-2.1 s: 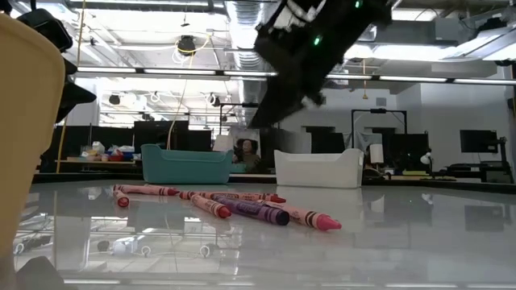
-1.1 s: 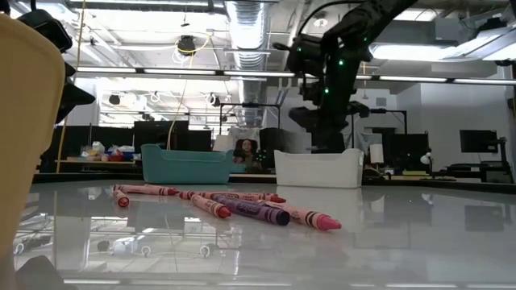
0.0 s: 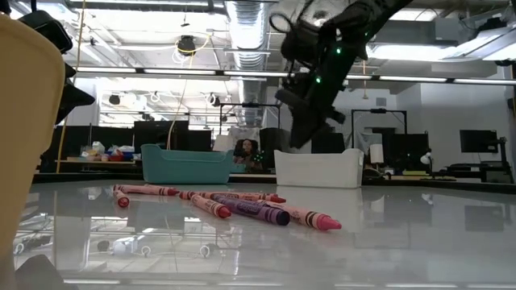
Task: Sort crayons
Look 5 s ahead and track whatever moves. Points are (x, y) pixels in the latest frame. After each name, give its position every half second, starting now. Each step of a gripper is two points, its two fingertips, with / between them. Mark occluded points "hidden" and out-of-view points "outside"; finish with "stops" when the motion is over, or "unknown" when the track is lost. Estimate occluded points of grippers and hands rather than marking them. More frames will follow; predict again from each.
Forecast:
red crayon: (242, 196) (242, 196) (242, 196) (242, 196) (241, 195) (240, 194) (236, 185) (231, 174) (226, 164) (208, 110) (208, 89)
robot's right gripper: (292, 148)/(297, 148) (268, 119)/(271, 122) (252, 127)/(254, 127) (250, 157)/(252, 155) (262, 194)/(264, 190) (265, 198)/(266, 195) (263, 202)/(265, 199) (268, 203)/(268, 203) (243, 166)/(243, 166) (212, 108)/(212, 108) (215, 88)/(215, 88)

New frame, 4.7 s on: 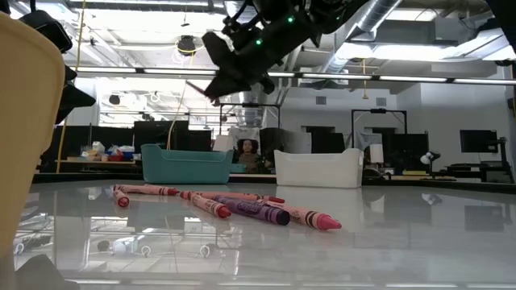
red crayon: (202, 93) (211, 87) (195, 100) (202, 132) (214, 143) hidden hidden hidden hidden hidden hidden
robot's left gripper: (94, 101)/(78, 78) (94, 101)/(78, 78) (92, 102)/(74, 78) (89, 104)/(71, 80) (90, 104)/(72, 81) (88, 105)/(70, 80) stops
robot's right gripper: (209, 96)/(209, 96) (214, 88)/(214, 88) (202, 104)/(202, 104) (207, 134)/(207, 134) (219, 144)/(221, 144) (221, 123)/(226, 124) (287, 66)/(289, 69) (324, 29)/(323, 35) (331, 20)/(329, 27) (330, 21)/(329, 28) (324, 21)/(323, 28)

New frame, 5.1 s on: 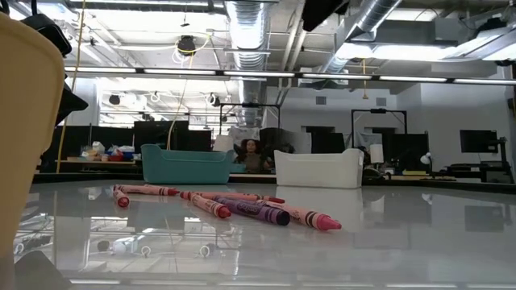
red crayon: (219, 196) (219, 196) (219, 196) (219, 196) (219, 196) (219, 196) (219, 196) (219, 196) (221, 190) (220, 176) (202, 137)
robot's right gripper: (310, 19)/(309, 26) (255, 76)/(257, 79) (246, 106)/(249, 109) (216, 132)/(221, 133) (226, 156)/(230, 155) (231, 177)/(235, 175) (230, 176)/(234, 174) (237, 203)/(241, 200) (252, 220)/(253, 220) (240, 193)/(240, 193) (210, 142)/(210, 142)

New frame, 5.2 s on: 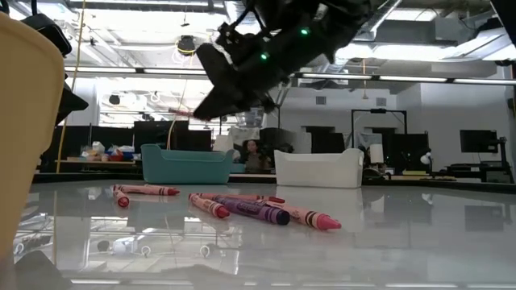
red crayon: (190, 114) (208, 109) (203, 118) hidden hidden hidden hidden hidden hidden hidden hidden
robot's right gripper: (200, 119)/(201, 119) (211, 111)/(211, 111) (205, 128)/(206, 128) (207, 137)/(213, 138) (183, 100)/(189, 104) (161, 145)/(170, 143) (155, 168)/(165, 167) (153, 168)/(164, 168) (151, 195)/(162, 193) (157, 202)/(164, 201) (164, 202)/(165, 202)

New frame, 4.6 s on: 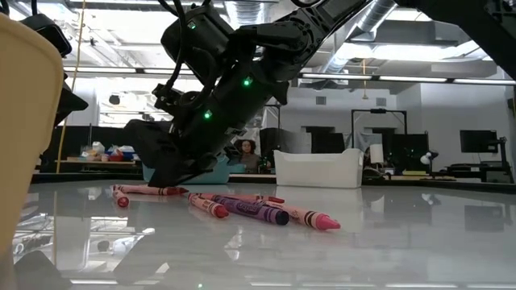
red crayon: (167, 188) (167, 188) (167, 175) (168, 157) (174, 130) (194, 136) hidden hidden hidden hidden hidden
robot's right gripper: (162, 205)/(167, 204) (163, 201)/(163, 201) (165, 185)/(165, 185) (167, 162)/(167, 162) (169, 129)/(169, 129) (190, 130)/(190, 130) (205, 146)/(205, 146) (203, 146)/(208, 148) (188, 135)/(196, 138) (171, 68)/(177, 70) outside

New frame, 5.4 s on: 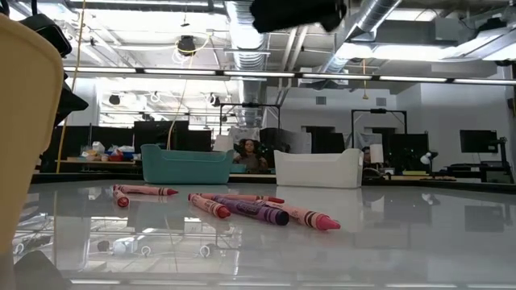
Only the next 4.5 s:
red crayon: (238, 198) (238, 198) (238, 198) (238, 198) (239, 197) (227, 185) (212, 152) (198, 120) (206, 114) (220, 122)
robot's right gripper: (255, 16)/(257, 27) (245, 123)/(249, 125) (245, 204)/(251, 200) (255, 214)/(260, 211) (256, 208)/(257, 208) (235, 187)/(236, 187) (188, 135)/(188, 135) (185, 105)/(186, 105) (207, 113)/(207, 113) (221, 125)/(222, 125)

